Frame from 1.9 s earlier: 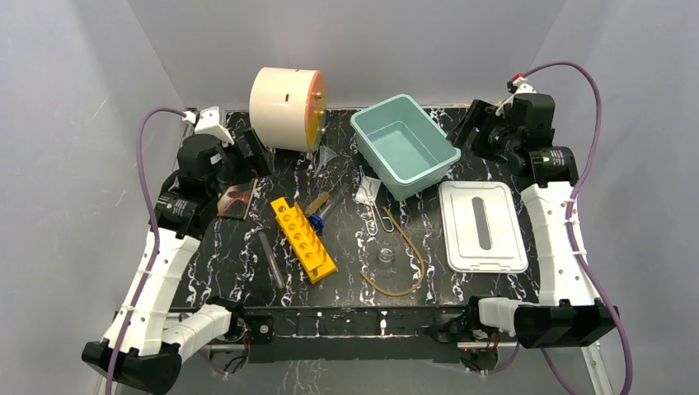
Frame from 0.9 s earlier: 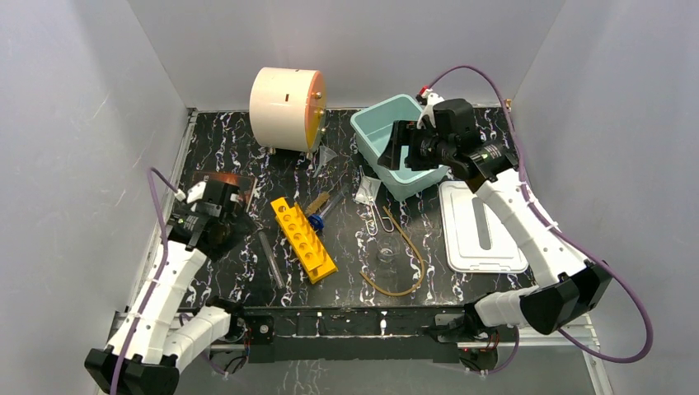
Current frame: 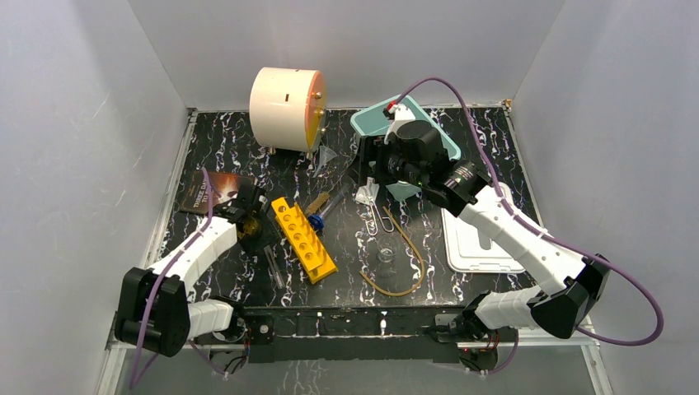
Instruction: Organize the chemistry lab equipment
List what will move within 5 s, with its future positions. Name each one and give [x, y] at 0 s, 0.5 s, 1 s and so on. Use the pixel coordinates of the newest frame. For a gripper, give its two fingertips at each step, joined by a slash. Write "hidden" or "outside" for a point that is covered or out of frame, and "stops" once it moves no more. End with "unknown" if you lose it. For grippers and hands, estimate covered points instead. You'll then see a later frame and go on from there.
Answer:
clear glass test tube: [271, 260] [271, 260] [271, 260] [272, 260] [269, 260] [265, 241] [279, 226] [292, 211] [298, 208] [298, 206] [295, 200]
robot's left gripper: [262, 251]/[274, 242] [262, 256]/[273, 249] [265, 260]/[272, 255] [265, 260]/[274, 254] [262, 260]/[267, 257] [256, 234]/[261, 230] [268, 217]/[273, 212] [287, 206]/[291, 201] [291, 203]/[295, 199] [292, 202]/[296, 198] [284, 203]/[304, 184]
robot's right gripper: [347, 170]/[372, 167] [347, 172]/[373, 169] [353, 176]/[379, 174] [354, 175]/[380, 174] [357, 177]/[382, 175] [349, 190]/[373, 187] [312, 216]/[333, 209] [292, 221]/[311, 217] [290, 220]/[304, 218] [294, 218]/[299, 217] [299, 216]/[302, 215]

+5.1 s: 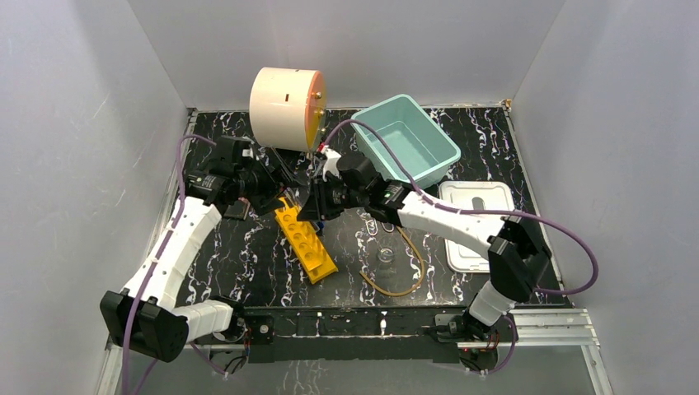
clear glass test tube: [295, 200] [307, 193] [310, 198] [314, 202] [317, 202] [318, 203] [319, 202] [319, 199] [324, 180] [306, 137] [303, 119]
robot's left gripper: [284, 203]/[304, 184] [293, 195]/[310, 177] [304, 192]/[315, 177] [310, 197]/[316, 189] [312, 197]/[317, 187] [315, 196]/[317, 192] [315, 198]/[317, 194] [314, 196]/[316, 192] [307, 170]/[309, 167] [282, 132]/[285, 129] [285, 118]/[286, 113]
robot's right gripper: [299, 216]/[302, 215] [322, 213]/[325, 211] [330, 222]/[333, 220] [331, 220]/[333, 217] [332, 218]/[334, 216] [333, 221]/[334, 219] [333, 219]/[335, 216] [329, 219]/[337, 209] [340, 165]/[359, 166] [342, 128]/[351, 150] [330, 110]/[332, 133]

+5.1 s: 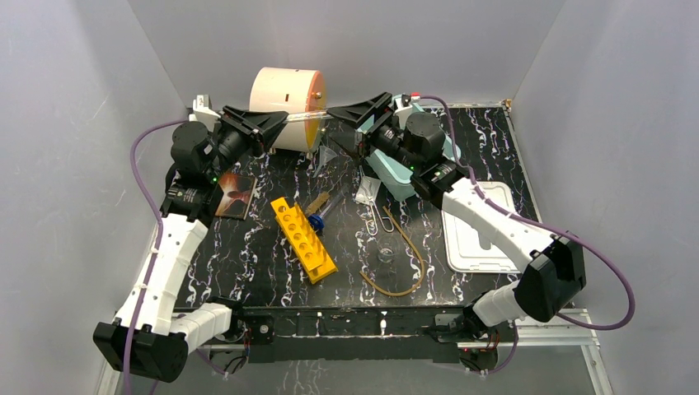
clear glass test tube: [303, 117] [312, 118] [313, 121] [313, 121] [313, 122] [308, 139] [303, 156] [296, 169] [287, 179] [278, 188] [278, 189]
robot's left gripper: [286, 117]/[286, 112] [289, 121]/[289, 116] [292, 124]/[292, 119] [293, 124]/[293, 119] [294, 130]/[293, 116] [277, 158]/[287, 130] [247, 209]/[269, 186] [243, 247]/[258, 228] stops
robot's right gripper: [330, 109]/[332, 132] [333, 101]/[335, 120] [331, 106]/[332, 121] [327, 112]/[327, 121] [327, 115]/[327, 120] [340, 123]/[343, 127] [331, 127]/[337, 127] [287, 167]/[293, 164] [276, 174]/[282, 170] [272, 180]/[277, 177] [272, 184]/[277, 181]

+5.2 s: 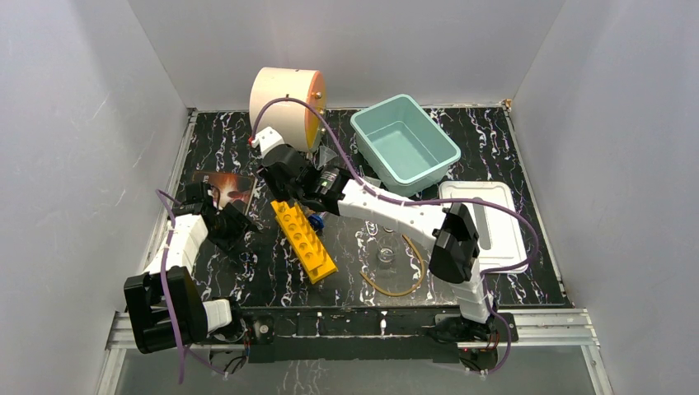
yellow test tube rack: [304, 239] [303, 238] [303, 237] [301, 234] [298, 227] stops
robot's left gripper: [248, 249]/[260, 233] [248, 248]/[260, 233] [248, 248]/[260, 233] [249, 248]/[260, 233] [248, 246]/[260, 230] [248, 245]/[260, 230] [249, 245]/[260, 230] [248, 246]/[261, 228] [249, 244]/[261, 228] [252, 250]/[262, 237] [239, 230]/[249, 218]
robot's right gripper: [272, 186]/[277, 182] [273, 195]/[278, 191] [273, 197]/[278, 194] [275, 194]/[279, 190] [270, 183]/[275, 180] [269, 183]/[275, 180] [267, 190]/[280, 182] [256, 190]/[280, 174] [308, 215]/[329, 203] [330, 244]/[341, 238] [328, 255]/[337, 249]

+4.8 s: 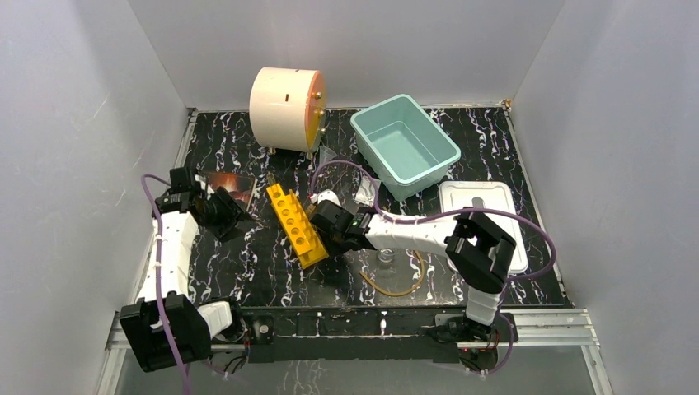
clear glass test tube: [272, 184] [272, 184] [267, 175] [264, 165] [262, 160] [262, 160] [262, 160] [262, 160] [262, 160] [262, 160] hidden
yellow test tube rack: [297, 226] [294, 225] [284, 218] [274, 210] [270, 206] stops
graduated cylinder with blue base: [328, 210] [328, 210] [328, 210] [328, 210] [328, 210] [328, 210] [328, 210] [328, 209] [332, 209] [338, 206] [331, 194]
robot's left gripper: [243, 232]/[253, 219] [243, 238]/[251, 228] [245, 242]/[251, 233] [236, 232]/[241, 224] [237, 200]/[243, 191] [263, 191]/[276, 181] [259, 193]/[276, 181] [259, 195]/[276, 182] [259, 195]/[277, 183] [264, 196]/[281, 183] [287, 184]/[303, 168]
robot's right gripper: [332, 249]/[342, 243] [324, 257]/[334, 251] [306, 252]/[314, 247] [283, 244]/[291, 240] [286, 235]/[299, 229] [325, 196]/[346, 197] [323, 212]/[343, 218] [322, 209]/[339, 214] [327, 211]/[334, 213] [340, 213]/[346, 214] [325, 198]/[330, 197]

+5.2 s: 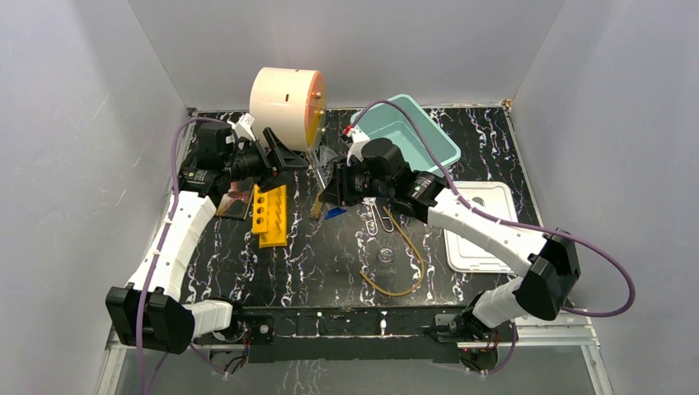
graduated cylinder with blue base: [327, 190] [320, 196] [319, 200] [320, 201] [328, 193] [397, 116] [402, 133] [399, 151] [396, 162] stops
robot's left gripper: [293, 178]/[308, 163] [312, 176]/[321, 164] [315, 176]/[318, 173] [315, 182]/[318, 179] [298, 179]/[316, 160] [289, 162]/[313, 148] [303, 147]/[327, 138] [307, 151]/[332, 142] [308, 151]/[333, 143] [307, 153]/[332, 146] [307, 155]/[335, 151]
robot's right gripper: [321, 197]/[326, 195] [313, 201]/[318, 199] [313, 206]/[317, 204] [308, 210]/[318, 206] [317, 197]/[322, 196] [391, 117]/[396, 117] [396, 142]/[401, 141] [387, 160]/[391, 159] [384, 170]/[390, 168] [382, 165]/[396, 163] [394, 127]/[415, 124]

